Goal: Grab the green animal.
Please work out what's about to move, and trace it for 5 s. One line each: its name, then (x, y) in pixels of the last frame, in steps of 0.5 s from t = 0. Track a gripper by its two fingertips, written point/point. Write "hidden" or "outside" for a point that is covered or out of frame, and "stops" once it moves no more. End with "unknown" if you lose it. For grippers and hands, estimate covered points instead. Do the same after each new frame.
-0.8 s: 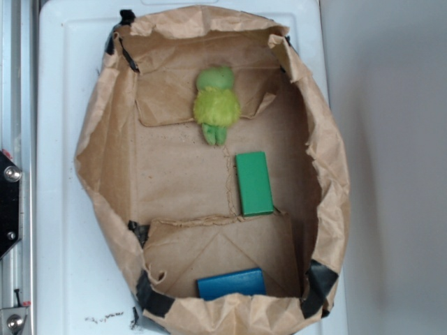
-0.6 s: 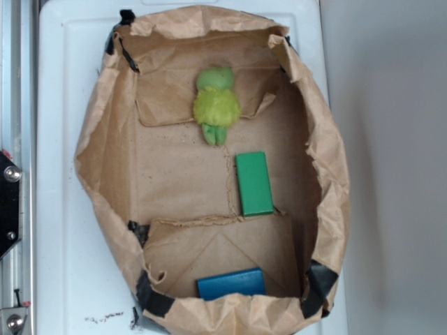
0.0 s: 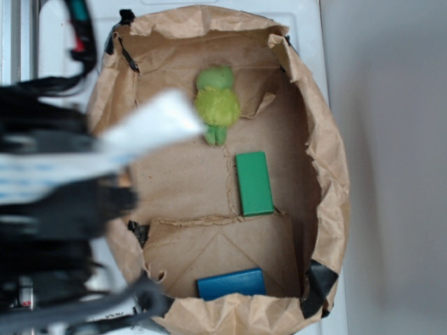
robot's right gripper: (73, 166)/(90, 271) (182, 149)/(227, 223) (196, 159)/(268, 194) (205, 154)/(273, 178) (205, 148)/(267, 170) (204, 147)/(266, 170) (204, 147)/(266, 169) (199, 140)/(262, 154) (197, 119)/(260, 126) (198, 113)/(259, 118) (199, 116)/(259, 121)

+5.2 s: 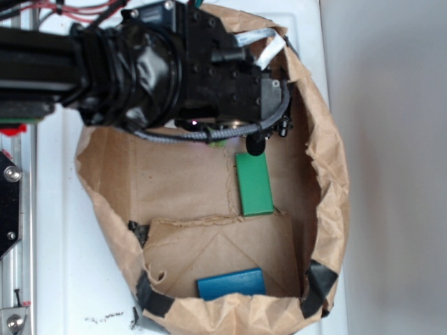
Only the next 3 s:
green plush animal: (217, 105) hidden hidden hidden (231, 137) (237, 145) (224, 152)
robot's right gripper: (200, 116)/(259, 121) (211, 117)/(258, 122) (206, 122)/(245, 133) (197, 129)/(234, 149) (224, 141)/(249, 179) (241, 147)/(254, 194) (227, 150)/(234, 201)

